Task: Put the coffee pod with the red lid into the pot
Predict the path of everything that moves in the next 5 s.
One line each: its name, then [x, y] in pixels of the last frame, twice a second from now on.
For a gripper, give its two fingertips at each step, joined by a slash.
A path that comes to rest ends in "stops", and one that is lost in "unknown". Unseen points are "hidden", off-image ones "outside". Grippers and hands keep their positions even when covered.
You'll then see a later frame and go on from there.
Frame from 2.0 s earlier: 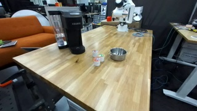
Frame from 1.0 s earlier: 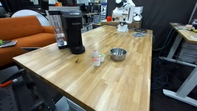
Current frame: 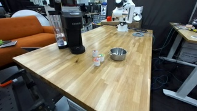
gripper: [59, 10]/[54, 8] [84, 26]/[78, 23] [86, 27]/[80, 24] [87, 28]/[81, 25] [93, 36]/[87, 32] [97, 42]/[91, 38] [98, 50]/[93, 45] [98, 51]/[93, 46] [97, 52]/[93, 47] [101, 63]/[97, 56] [103, 61]/[98, 55]

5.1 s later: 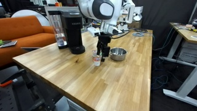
coffee pod with red lid: [97, 61] [97, 61] [97, 61] [97, 61] [97, 61] [97, 61] [97, 61] [98, 60] [102, 51] [109, 42] [115, 38]
gripper: [102, 62]/[98, 56] [103, 61]/[98, 55] [104, 53]/[99, 48] [98, 60]/[93, 53] [97, 63]/[92, 56] [98, 65]/[93, 58] [97, 65]/[94, 61] [98, 63]/[95, 60] [102, 54]/[99, 51] [110, 43]/[107, 41] [116, 40]/[113, 38]

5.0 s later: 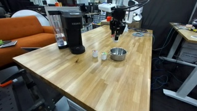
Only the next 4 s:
coffee pod with red lid: [115, 38] [118, 41] [117, 46] [116, 51] [117, 53] [118, 54] stops
gripper: [116, 40]/[113, 38] [119, 42]/[116, 40] [118, 49]/[115, 46] [116, 53]/[113, 50] [117, 54]/[115, 52] [120, 52]/[115, 48] [118, 47]/[113, 42] [107, 48]/[102, 43] [93, 52]/[90, 46]

